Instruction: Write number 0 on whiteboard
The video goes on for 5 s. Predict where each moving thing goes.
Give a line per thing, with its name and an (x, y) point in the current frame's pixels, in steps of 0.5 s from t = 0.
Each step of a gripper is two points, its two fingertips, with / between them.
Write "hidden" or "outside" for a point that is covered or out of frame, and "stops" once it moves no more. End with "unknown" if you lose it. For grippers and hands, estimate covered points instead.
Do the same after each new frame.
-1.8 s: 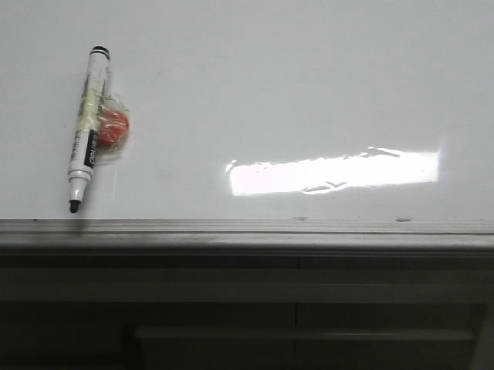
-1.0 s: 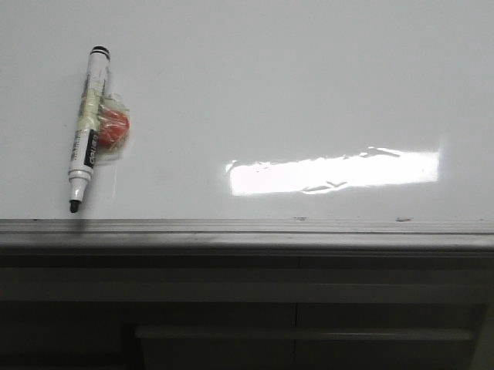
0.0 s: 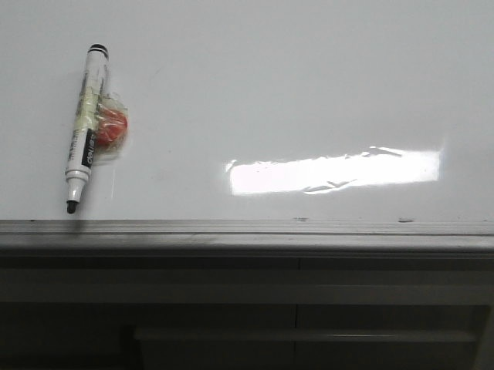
white marker with taped red magnet: (96, 125) (96, 125) (96, 125) (130, 94) (186, 43) (233, 1) (239, 0) (237, 3) (237, 8) (303, 10) (440, 14)
black gripper: outside outside (94, 106)/(42, 124) (121, 97)/(84, 101) (165, 81)/(155, 63) (200, 70)/(213, 33) (197, 76)/(214, 36) (193, 80)/(210, 40) (184, 88)/(198, 51) outside outside

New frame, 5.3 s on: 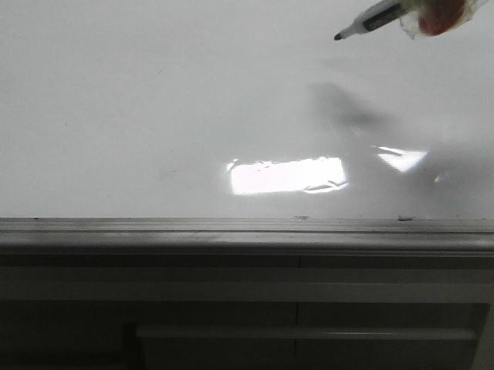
white marker with taped red magnet: (417, 11) (370, 26) (359, 74) (403, 64) (446, 54) (408, 15) (359, 20) hidden hidden hidden hidden
black gripper: outside (368, 2)/(377, 4) (350, 42)/(366, 48) (401, 30)/(416, 36) (452, 18)/(466, 25) outside outside outside outside outside outside

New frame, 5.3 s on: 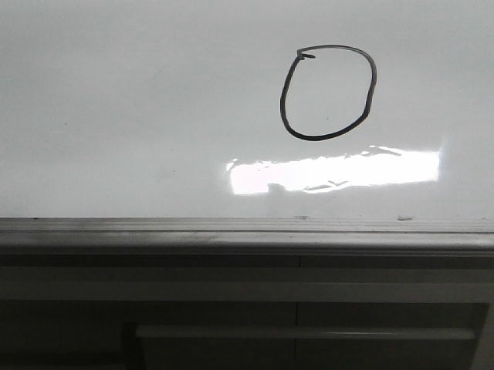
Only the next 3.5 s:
white marker with taped red magnet: hidden hidden (137, 7) (174, 22) (207, 40) (197, 48) (187, 55) (181, 60)
black gripper: outside outside outside outside (228, 73)/(194, 84) (224, 73)/(183, 86) (220, 73)/(171, 88) (218, 73)/(164, 89)

